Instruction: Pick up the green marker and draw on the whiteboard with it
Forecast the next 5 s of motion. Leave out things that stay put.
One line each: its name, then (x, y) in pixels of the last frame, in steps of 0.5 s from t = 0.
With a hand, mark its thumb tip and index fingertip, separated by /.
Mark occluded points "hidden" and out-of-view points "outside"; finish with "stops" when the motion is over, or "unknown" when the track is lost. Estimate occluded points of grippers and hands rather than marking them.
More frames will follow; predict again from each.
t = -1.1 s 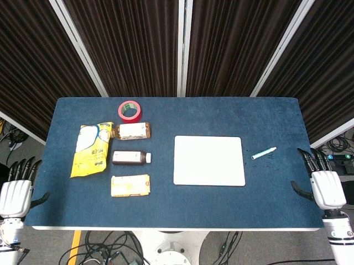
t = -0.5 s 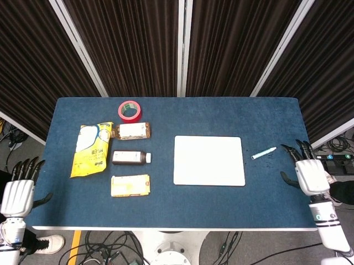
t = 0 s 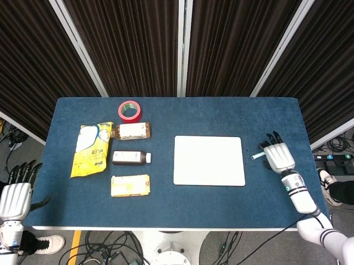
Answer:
green marker: (264, 153) (264, 153) (264, 153) (258, 153) (229, 152) (203, 150) (196, 153) (200, 155) (204, 154) (198, 151) (195, 160)
right robot hand: (264, 160)/(258, 146) (259, 158)/(254, 150) (258, 157)/(254, 151) (252, 157)/(249, 152) (223, 155)/(222, 150) (204, 150)/(203, 147) (197, 152)/(196, 148) (201, 153)/(201, 149) (205, 153)/(206, 148) (199, 151)/(199, 146) (195, 159)/(194, 155)

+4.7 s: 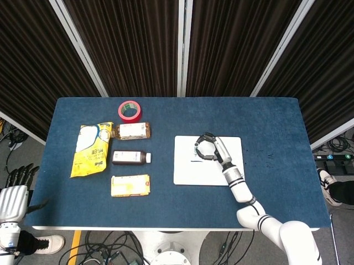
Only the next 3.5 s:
green marker: (196, 150) (194, 166) (204, 158) (194, 156) (196, 160) (224, 157) (257, 151) (265, 153)
left robot hand: (48, 200)/(39, 167) (48, 200)/(39, 167) (49, 200)/(40, 166) (48, 200)/(40, 166) (48, 201)/(39, 167) (51, 199)/(43, 165) (54, 199)/(46, 166) (54, 200)/(46, 166)
right robot hand: (196, 149)/(196, 145) (194, 166)/(193, 162) (204, 157)/(204, 153) (194, 155)/(193, 151) (195, 158)/(195, 155) (222, 158)/(221, 155) (252, 156)/(247, 150) (258, 160)/(254, 152)

